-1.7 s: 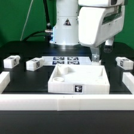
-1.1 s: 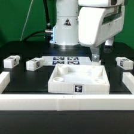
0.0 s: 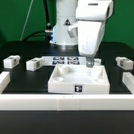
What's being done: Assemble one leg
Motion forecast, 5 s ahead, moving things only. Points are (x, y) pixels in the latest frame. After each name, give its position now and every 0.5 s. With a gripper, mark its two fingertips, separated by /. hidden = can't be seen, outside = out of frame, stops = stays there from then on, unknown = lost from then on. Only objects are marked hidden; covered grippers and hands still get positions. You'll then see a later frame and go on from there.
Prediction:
white square tabletop: (79, 79) (79, 79) (79, 79) (79, 79) (79, 79) (80, 80) (80, 80) (86, 82) (98, 86) (103, 87) (103, 87)
gripper: (91, 66)/(94, 58) (91, 67)/(90, 59) (89, 68)/(88, 60) (85, 71)/(85, 63) (85, 74)/(84, 67) (84, 71)/(84, 69) (84, 70)/(84, 70) (87, 72)/(86, 71) (99, 77)/(99, 76) (101, 78)/(99, 75) (102, 80)/(98, 72)

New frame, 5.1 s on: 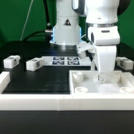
gripper: (101, 81)/(98, 72) (104, 72)/(101, 65) (107, 62)/(106, 56) (103, 60)/(112, 56) (113, 57)/(129, 54) (118, 57)/outside (122, 55)/outside (121, 55)/outside (119, 59)/(133, 56) (116, 63)/(130, 60) (119, 63)/(128, 62)

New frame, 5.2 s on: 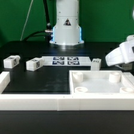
white table leg with tags: (123, 63) (123, 63) (124, 56) (125, 49) (120, 43) (123, 44) (124, 44) (125, 47) (126, 52) (126, 59) (127, 65)
gripper: (120, 63)/(126, 62) (120, 63)/(126, 62) (123, 43)/(130, 42) (125, 47)/(131, 46) (114, 42)/(122, 41) (118, 45)/(126, 44) (119, 43)/(127, 42) (117, 44)/(126, 43) (121, 55)/(131, 54) (119, 55)/(129, 54) (121, 65)/(131, 64)

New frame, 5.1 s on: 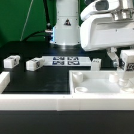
white table leg with tags: (127, 66) (128, 72) (130, 77) (130, 77) (130, 77) (130, 77) (130, 77) (130, 77) (130, 76) (130, 76) (129, 75)
gripper: (121, 66)/(131, 64) (123, 73)/(133, 71) (124, 76)/outside (120, 76)/outside (117, 77)/outside (119, 68)/outside (120, 72)/outside (121, 72)/outside (124, 71)/outside (124, 71)/outside (125, 70)/outside

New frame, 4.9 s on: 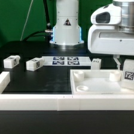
gripper: (124, 70)/outside (128, 69)/outside (122, 70)/outside (120, 73)/outside (122, 76)/outside (124, 76)/outside (127, 74)/outside (123, 72)/outside (124, 71)/outside (128, 71)/outside (123, 70)/outside

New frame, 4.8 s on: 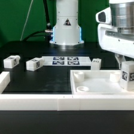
gripper: (126, 70)/outside (120, 72)/outside (119, 74)/outside (121, 75)/outside (125, 73)/outside (123, 72)/outside (125, 72)/(133, 76) (126, 71)/(132, 76) (120, 70)/outside (116, 73)/outside (117, 75)/outside

